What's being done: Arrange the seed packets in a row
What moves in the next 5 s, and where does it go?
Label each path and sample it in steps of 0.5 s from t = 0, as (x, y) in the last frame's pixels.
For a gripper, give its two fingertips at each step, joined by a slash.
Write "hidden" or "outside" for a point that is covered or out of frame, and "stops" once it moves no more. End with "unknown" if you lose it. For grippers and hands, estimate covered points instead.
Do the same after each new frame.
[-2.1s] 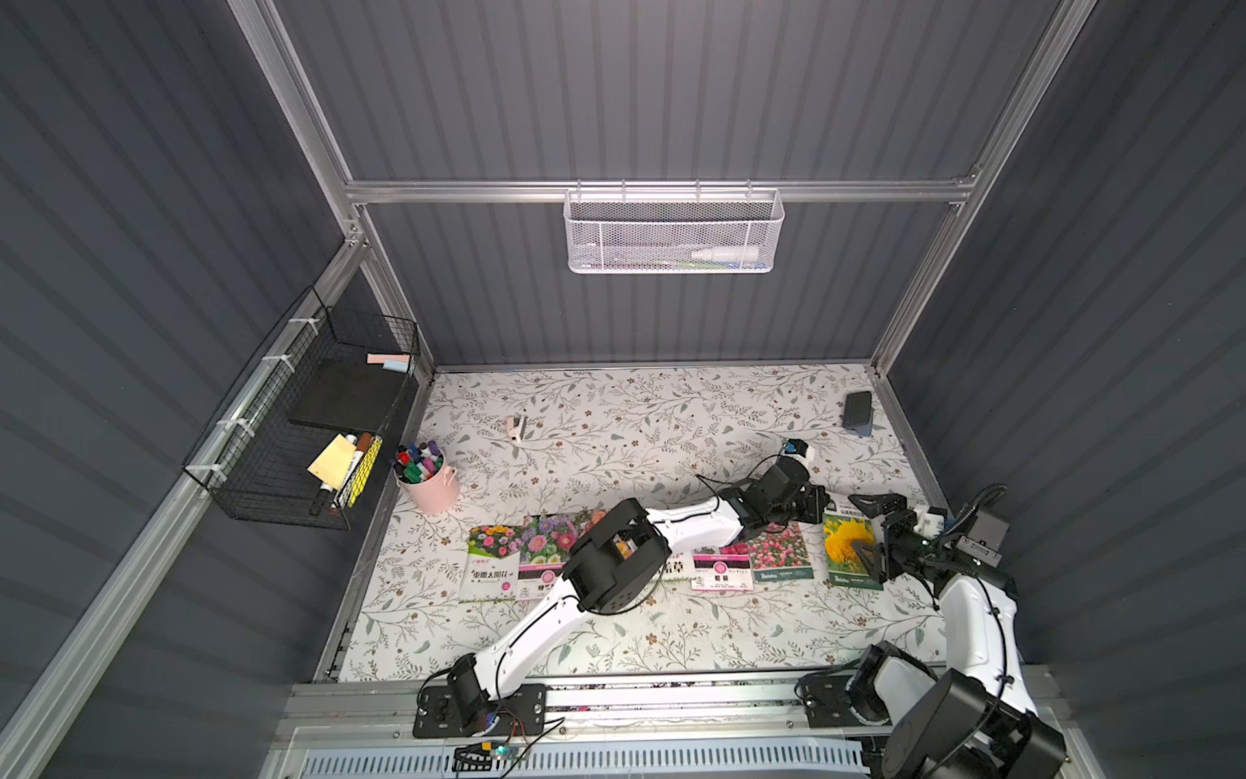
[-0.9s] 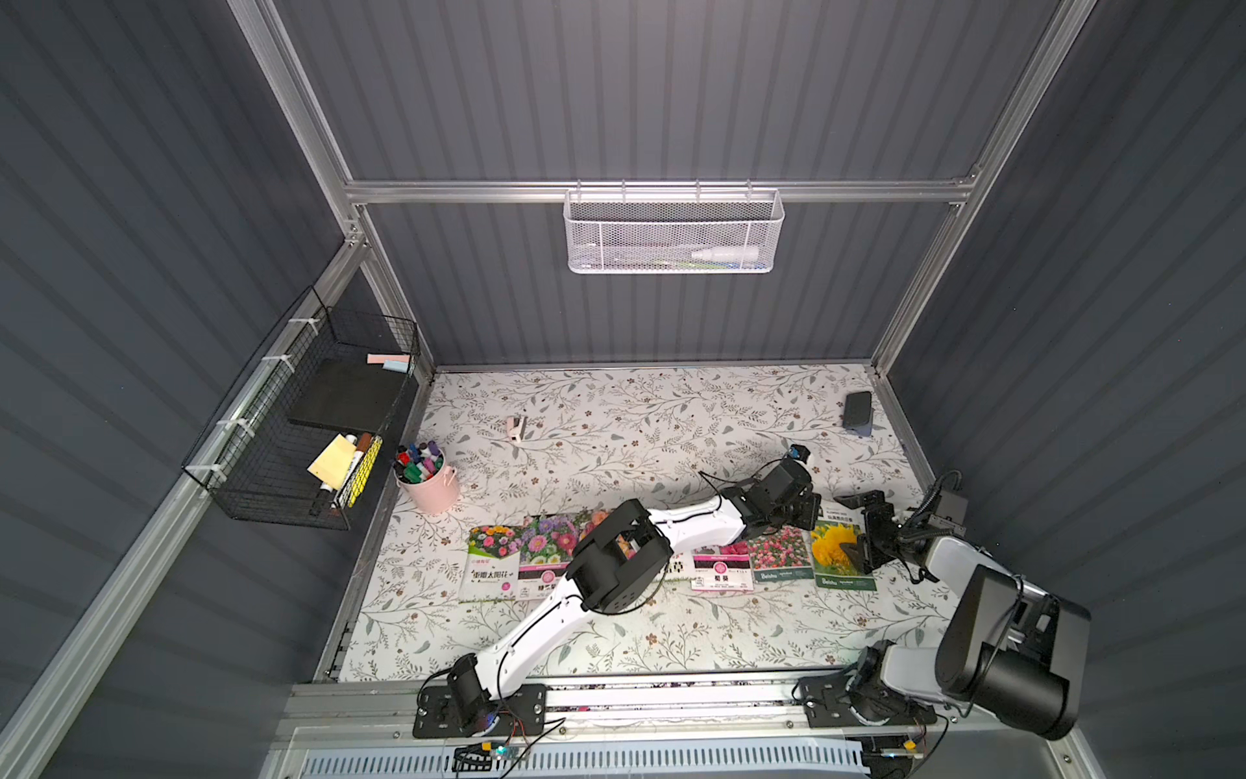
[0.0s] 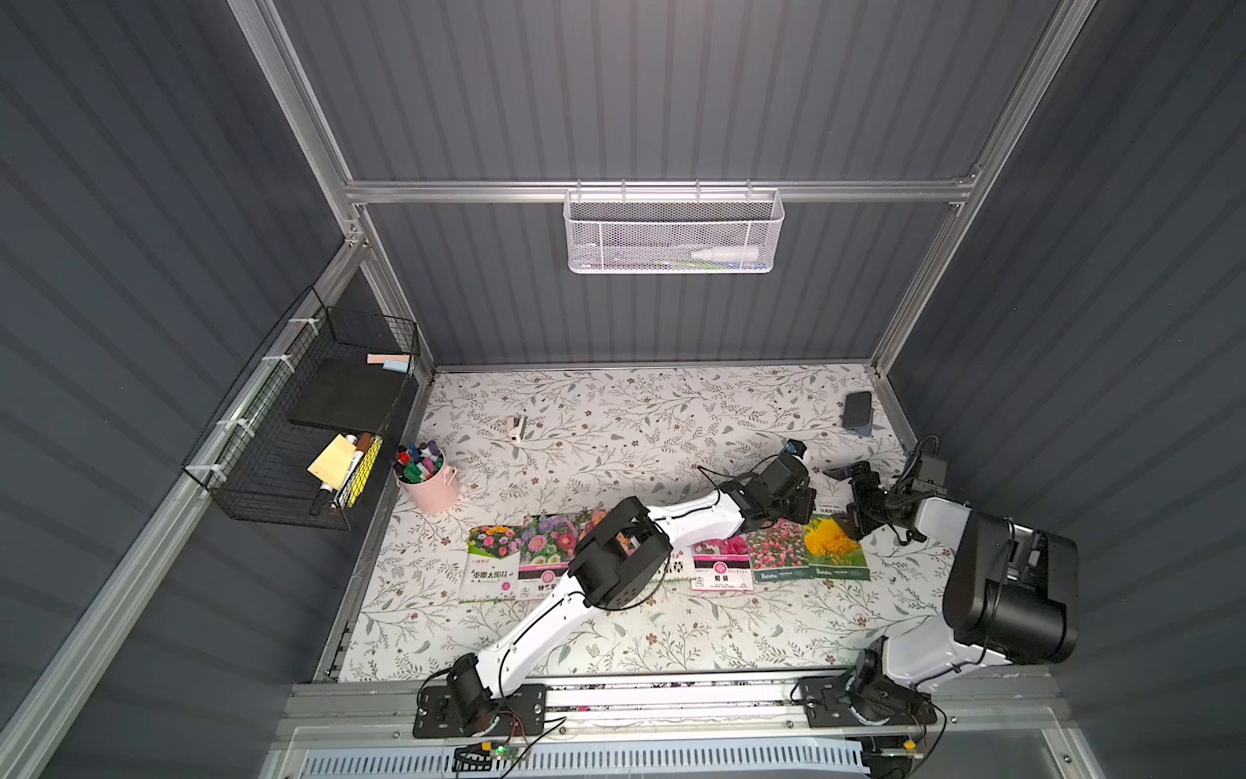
robot's left gripper: (809, 498)/(811, 498) (797, 491)/(831, 502) (781, 497)/(826, 515) (583, 482)/(631, 503) (463, 564)/(513, 575) (473, 552)/(523, 552) (490, 537)/(537, 535) (503, 514)/(548, 505) (525, 523)/(570, 518) (509, 534)/(556, 536) (496, 533)/(543, 540)
robot's right gripper: (825, 472)/(832, 515) (824, 470)/(831, 512) (818, 465)/(827, 507) (809, 434)/(838, 466) (822, 452)/(868, 472) (817, 463)/(863, 480) stops

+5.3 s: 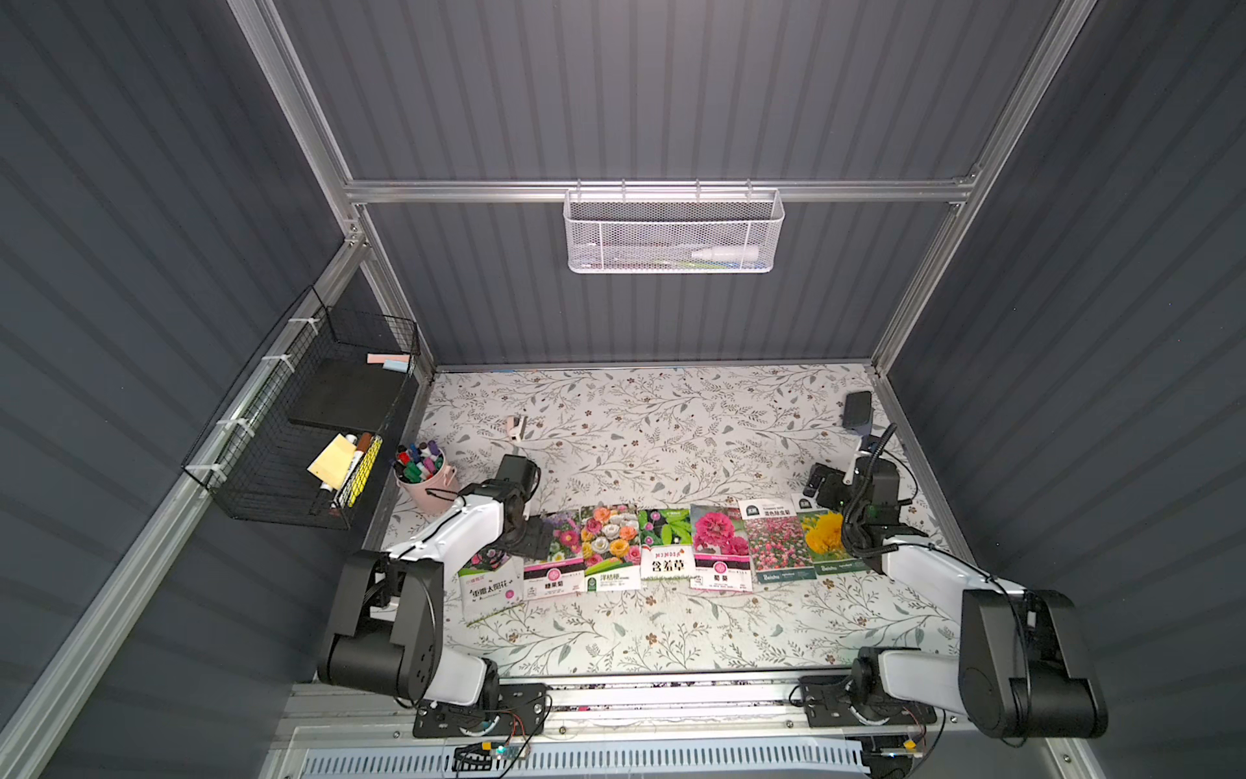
mixed flower seed packet with white label: (491, 576) (491, 576) (491, 576) (494, 560) (498, 544) (500, 532) (500, 534) (505, 525) (506, 520) (503, 526) (499, 535)
robot's left gripper: (490, 541)/(538, 549) (478, 532)/(528, 536) (476, 563)/(526, 553) (480, 550)/(527, 535) (490, 529)/(535, 513) (509, 513)/(550, 495) (499, 522)/(545, 511) (506, 484)/(550, 483) (492, 510)/(538, 505) (479, 552)/(528, 539) (480, 565)/(529, 549)

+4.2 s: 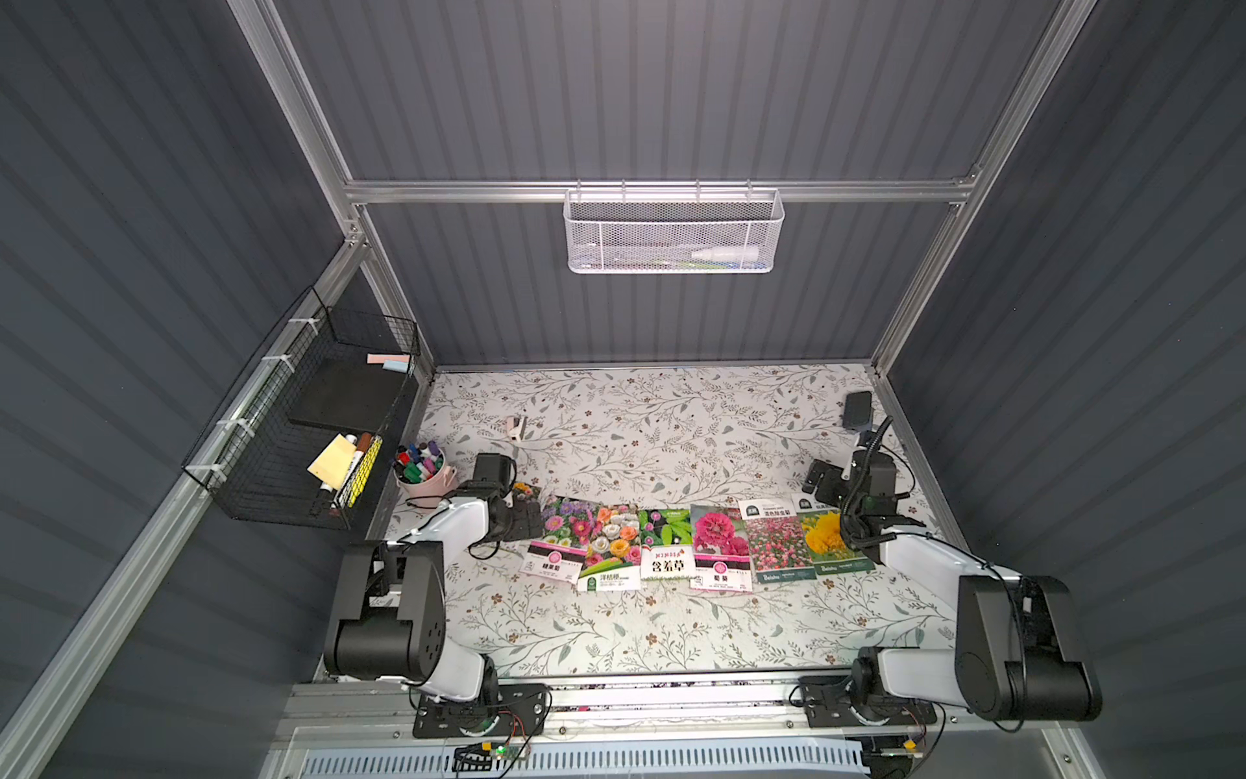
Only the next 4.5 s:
mixed flower seed packet with white label: (506, 520) (501, 529) (494, 540) (488, 543) (487, 543) (486, 547) stops
robot's left gripper: (486, 533)/(534, 526) (475, 572)/(524, 557) (485, 528)/(533, 515) (503, 483)/(547, 482) (494, 491)/(539, 489) (486, 504)/(531, 499) (483, 515)/(530, 510) (482, 523)/(528, 516) (487, 510)/(532, 505) (487, 510)/(532, 504)

